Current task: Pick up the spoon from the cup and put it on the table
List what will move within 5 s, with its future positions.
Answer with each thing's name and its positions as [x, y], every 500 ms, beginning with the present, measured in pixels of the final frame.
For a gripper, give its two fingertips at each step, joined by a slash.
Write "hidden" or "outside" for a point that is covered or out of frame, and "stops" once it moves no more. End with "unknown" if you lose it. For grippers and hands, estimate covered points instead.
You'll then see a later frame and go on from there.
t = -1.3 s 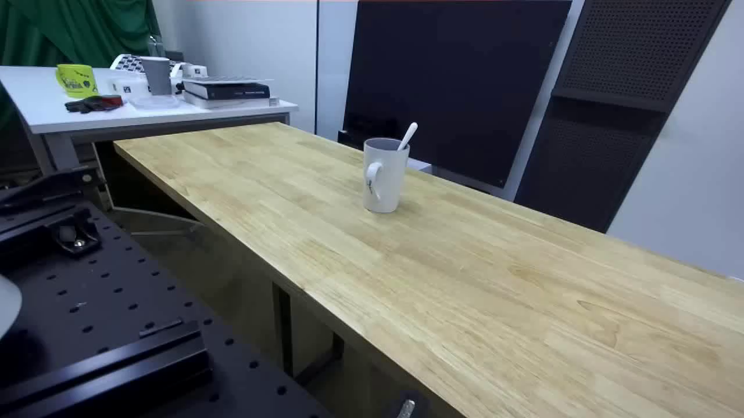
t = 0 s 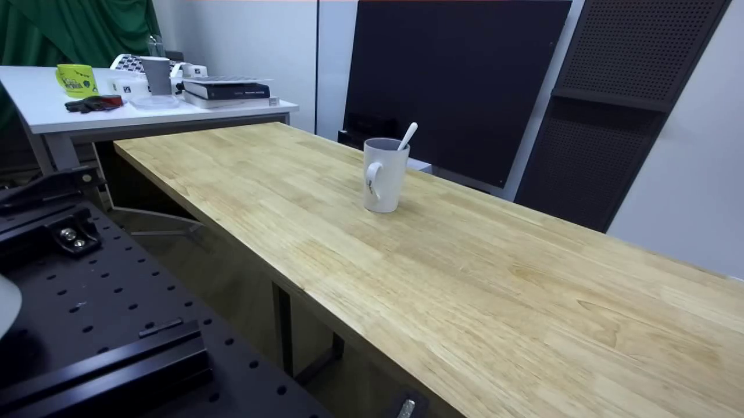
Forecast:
white-handled metal spoon: [394, 161] [394, 161] [394, 161] [394, 161] [394, 161] [394, 161] [394, 161] [395, 161] [398, 146] [389, 124] [365, 110]
robot gripper: outside outside [415, 44]/[456, 51] [411, 70]/[448, 82] [405, 89]/[438, 106] [403, 106]/[435, 124] [403, 116]/[428, 131] [409, 121]/[421, 129] [416, 110]/[421, 113] [406, 89]/[412, 93] [381, 75]/[387, 79]

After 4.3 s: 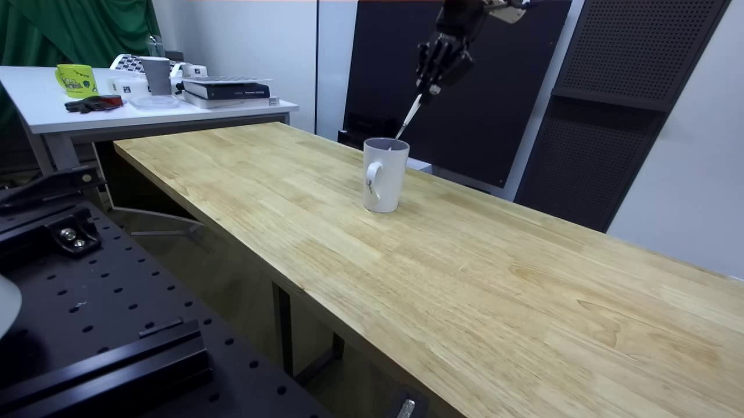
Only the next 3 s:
white-handled metal spoon: [400, 131] [376, 117] [352, 102] [328, 100] [310, 138] [316, 158] [331, 177]
robot gripper: [419, 96]/[423, 100] [393, 81]/[398, 85] [367, 67]/[373, 71] [342, 65]/[349, 69] [326, 105]/[333, 110] [323, 115]/[333, 122] [328, 98]/[354, 110]

